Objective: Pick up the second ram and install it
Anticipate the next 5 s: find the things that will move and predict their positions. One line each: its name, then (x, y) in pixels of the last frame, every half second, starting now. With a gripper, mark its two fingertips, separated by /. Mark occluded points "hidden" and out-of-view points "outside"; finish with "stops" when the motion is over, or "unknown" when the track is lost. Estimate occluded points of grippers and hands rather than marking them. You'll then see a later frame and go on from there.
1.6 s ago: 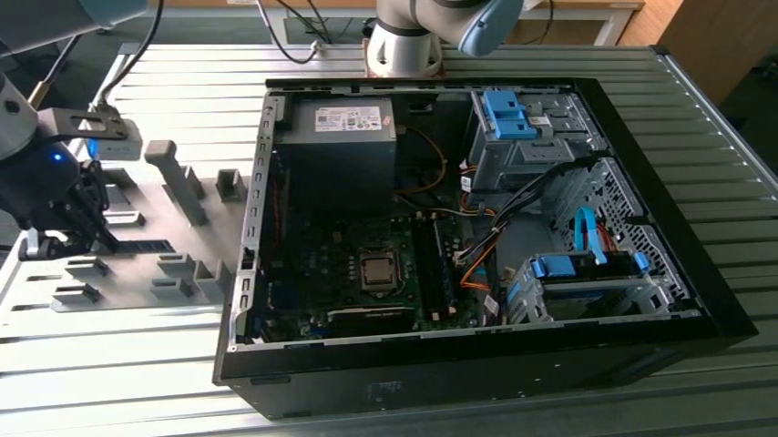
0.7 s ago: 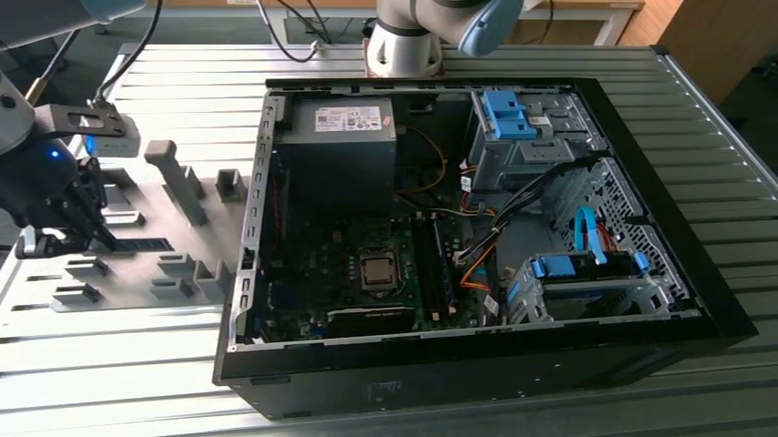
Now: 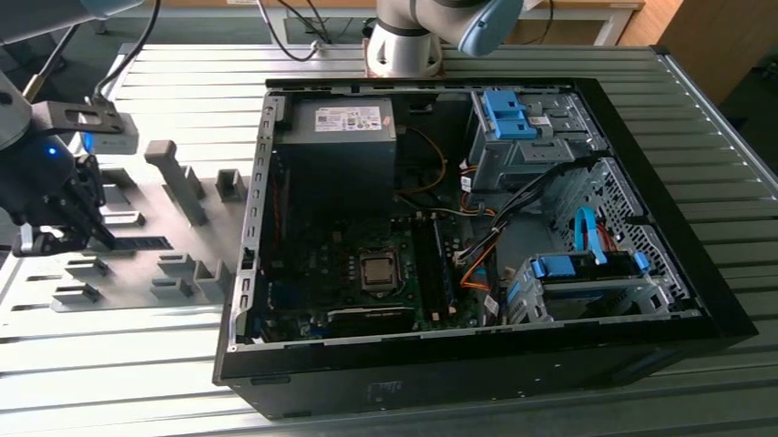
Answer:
RAM stick: (113, 244) (111, 242) (110, 241) (108, 239) (106, 237) (105, 235) (103, 233) (100, 231) (97, 228) (90, 221) (81, 213)
gripper: (105, 258)/(104, 260) (104, 256)/(103, 259) (102, 254)/(101, 257) (100, 253)/(99, 256) (98, 251)/(97, 254) (97, 250)/(96, 252) (95, 248)/(94, 251) (93, 246)/(92, 249) (91, 244)/(89, 247) (84, 237)/(83, 240) (75, 229)/(74, 232)

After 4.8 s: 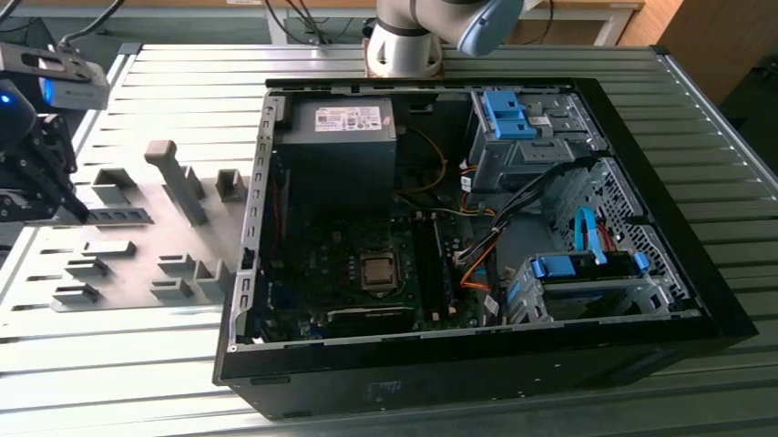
RAM stick: (85, 217) (74, 206) (60, 193) (44, 178) (27, 163) (11, 148) (21, 146) (31, 145) (42, 143) (55, 142) (81, 141)
gripper: (79, 233)/(77, 236) (70, 224)/(68, 227) (57, 212)/(56, 216) (44, 199)/(42, 202) (27, 184)/(26, 187) (11, 168)/(9, 171) (7, 164)/(5, 167) (11, 164)/(9, 167) (31, 163)/(29, 166) (52, 162)/(50, 165) (79, 161)/(77, 164)

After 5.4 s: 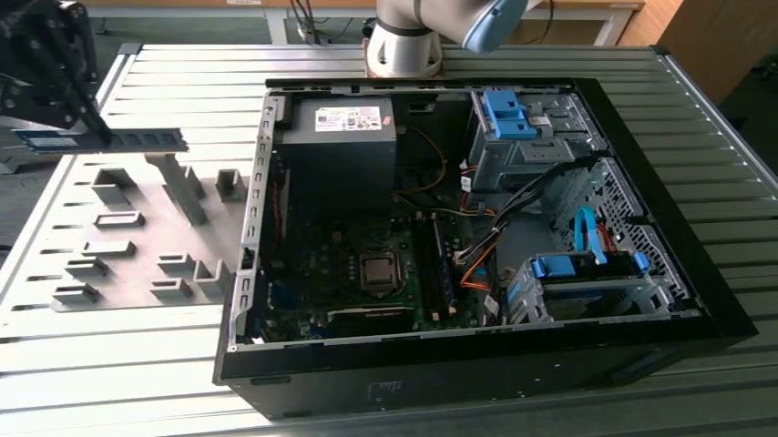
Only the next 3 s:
RAM stick: (102, 141) (126, 140) (151, 140) (175, 139) (198, 138) (218, 138) (230, 138)
gripper: (98, 161)/(97, 164) (123, 160)/(122, 163) (146, 159)/(145, 162) (168, 158)/(167, 161) (192, 157)/(191, 161) (214, 157)/(213, 160) (232, 156)/(231, 159)

